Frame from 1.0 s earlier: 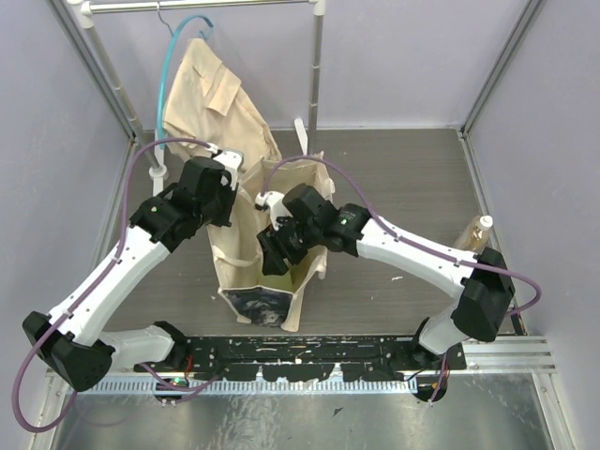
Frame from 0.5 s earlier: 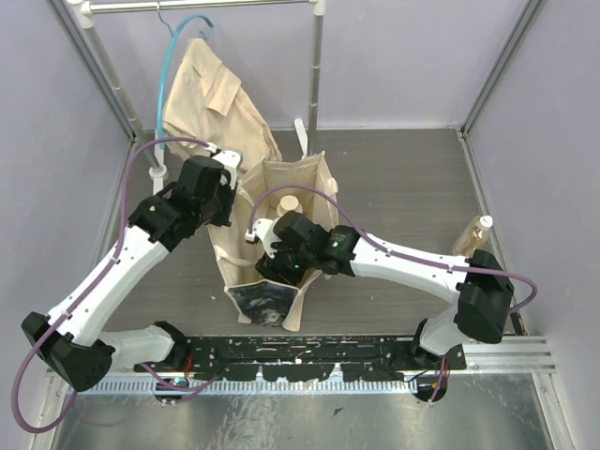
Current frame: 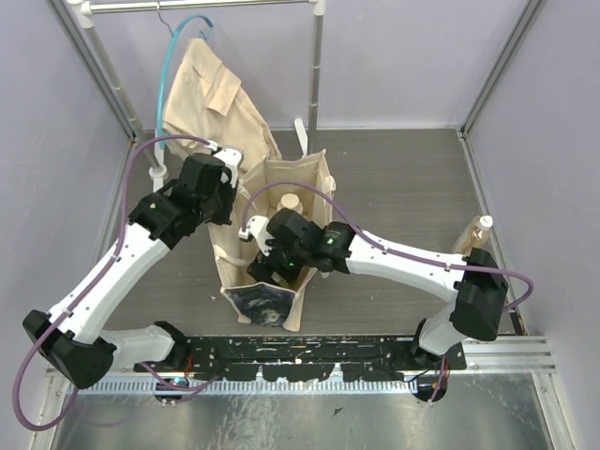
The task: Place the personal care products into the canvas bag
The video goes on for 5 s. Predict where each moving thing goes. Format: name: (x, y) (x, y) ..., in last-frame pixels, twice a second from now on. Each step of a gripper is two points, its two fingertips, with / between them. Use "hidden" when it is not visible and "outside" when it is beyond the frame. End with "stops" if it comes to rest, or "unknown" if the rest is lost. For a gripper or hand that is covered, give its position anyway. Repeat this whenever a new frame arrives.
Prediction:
clear amber bottle with white cap: (471, 241) (471, 241) (471, 241) (471, 241) (471, 241) (472, 240) (470, 236) (453, 145) (358, 139) (287, 160) (258, 188)
left gripper: (231, 222)/(225, 224) (231, 222)/(225, 224) (231, 222)/(225, 224) (233, 220)/(228, 222) (233, 219)/(228, 221) (233, 218)/(228, 219) (233, 216)/(228, 218) (240, 210)/(226, 208) (235, 207)/(216, 204) (227, 209)/(217, 208) (222, 217)/(216, 218)
right gripper: (250, 271)/(272, 285) (324, 196)/(347, 203) (417, 174)/(439, 185) (470, 204)/(489, 217) (460, 222)/(481, 236) (463, 224)/(480, 235) (464, 219)/(479, 228) (454, 139)/(466, 147) (360, 122)/(378, 134) (283, 144)/(303, 151) (250, 174)/(270, 176)

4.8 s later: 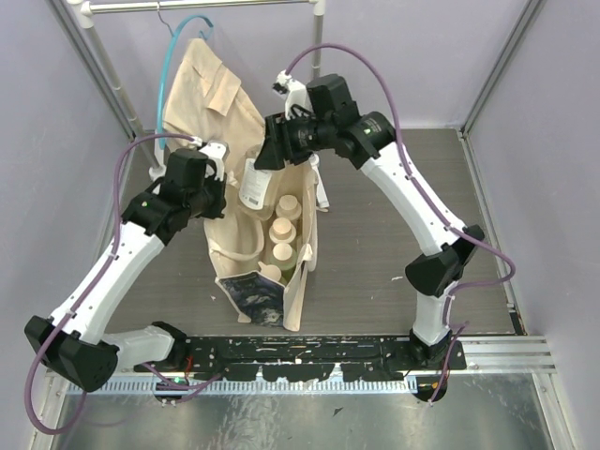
clear amber bottle with white cap: (261, 181) (251, 203) (251, 221) (260, 230) (265, 236) stops
left gripper: (223, 216)/(217, 217) (220, 218)/(214, 220) (218, 219)/(213, 221) (220, 218)/(214, 220) (220, 217)/(215, 219) (220, 217)/(215, 219) (220, 217)/(215, 218) (221, 214)/(215, 216) (227, 207)/(206, 204) (206, 178)/(182, 179) (192, 157)/(168, 161)
right gripper: (255, 166)/(276, 169) (240, 192)/(258, 192) (235, 212)/(251, 212) (248, 224)/(264, 220) (258, 231)/(273, 225) (256, 241)/(270, 234) (246, 242)/(267, 231) (261, 225)/(282, 214) (306, 159)/(329, 154) (363, 141)/(386, 142) (408, 140)/(430, 144)

